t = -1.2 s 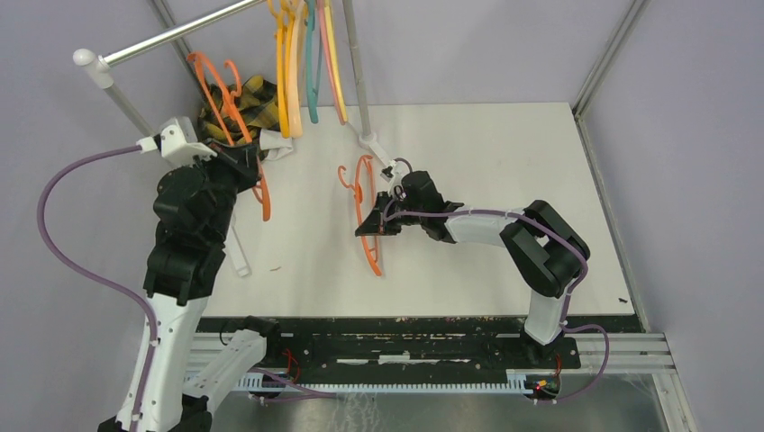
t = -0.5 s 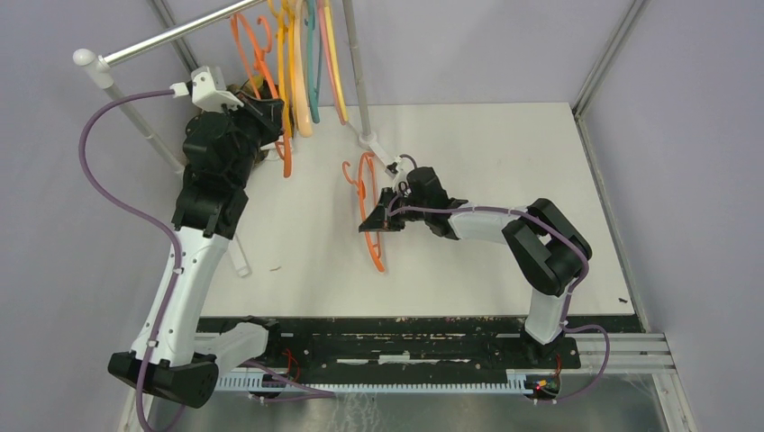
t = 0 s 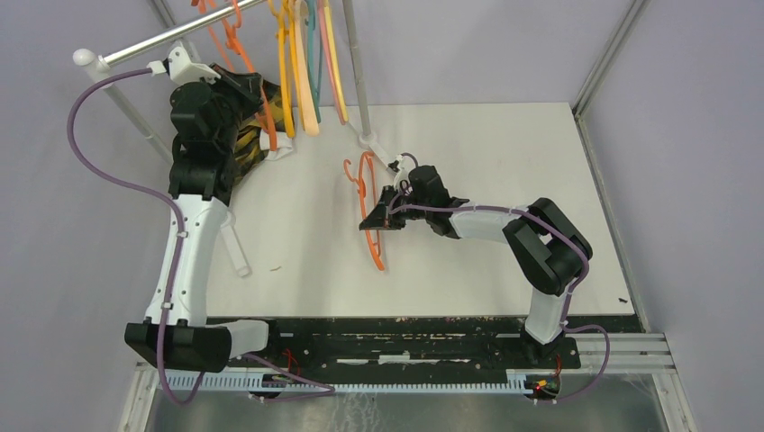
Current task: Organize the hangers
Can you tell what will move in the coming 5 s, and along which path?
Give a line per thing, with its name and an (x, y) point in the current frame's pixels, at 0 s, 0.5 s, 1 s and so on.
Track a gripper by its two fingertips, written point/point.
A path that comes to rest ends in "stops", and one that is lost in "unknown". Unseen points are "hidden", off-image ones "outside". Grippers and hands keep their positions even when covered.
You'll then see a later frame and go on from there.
orange plastic hanger: (245, 66) (265, 64) (281, 60) (268, 64) (281, 65) (287, 64) (283, 70) (283, 69) (287, 66) stops
orange plastic hanger: (369, 205) (369, 204) (369, 204) (369, 204) (337, 184) (312, 168) (310, 166) (295, 176) (243, 162) (212, 113) (218, 103)
amber plastic hanger: (285, 64) (286, 63) (292, 62) (298, 60) (299, 60) (301, 58) (305, 56) (305, 57) (306, 56) stops
peach plastic hanger: (302, 63) (304, 62) (308, 62) (316, 60) (319, 59) (322, 58) (326, 55) (325, 56) (327, 54) (328, 52) (332, 49)
teal plastic hanger: (314, 57) (314, 56) (317, 55) (321, 54) (327, 54) (332, 53) (337, 52) (338, 51) (339, 51) (341, 48) (342, 45)
pink plastic hanger: (330, 57) (331, 57) (332, 56) (334, 55) (338, 55) (345, 53) (352, 51) (356, 48) stops
yellow plastic hanger: (334, 56) (335, 56) (337, 55) (339, 54) (344, 54) (351, 52) (359, 49) (363, 46) stops
robot's left gripper: (256, 74)/(256, 74) (274, 70)/(274, 70) (281, 79)/(293, 71) (267, 108)/(294, 102) (288, 191)/(312, 191) (296, 222)/(320, 220) (301, 211)/(313, 211) (297, 212)/(299, 212) (246, 192)/(249, 191) (227, 154)/(230, 153) (232, 154)/(235, 153)
robot's right gripper: (362, 226)/(362, 226) (362, 225)/(362, 225) (362, 225)/(362, 225) (362, 226)/(362, 226) (334, 211)/(334, 211) (300, 185)/(300, 185) (290, 191)/(290, 191) (299, 200)/(308, 206) (352, 219)/(370, 220) (358, 231)/(376, 232) (355, 233)/(371, 233)

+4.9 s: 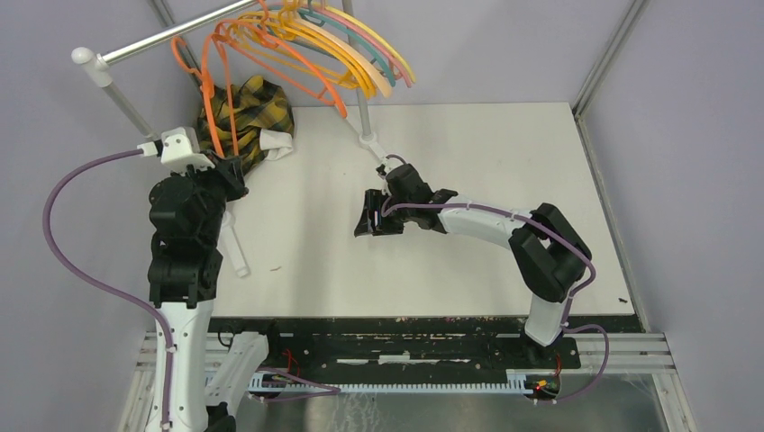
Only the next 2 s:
orange plastic hanger: (217, 105) (223, 90) (229, 81) stops
robot's left gripper: (233, 157)/(236, 156) (231, 133)/(235, 133) (241, 127)/(244, 126) (227, 139)/(265, 129) (264, 173)/(296, 169)
robot's right gripper: (356, 233)/(372, 233) (355, 234)/(371, 234) (361, 232)/(376, 234) (357, 234)/(380, 236) (382, 229)/(409, 220)

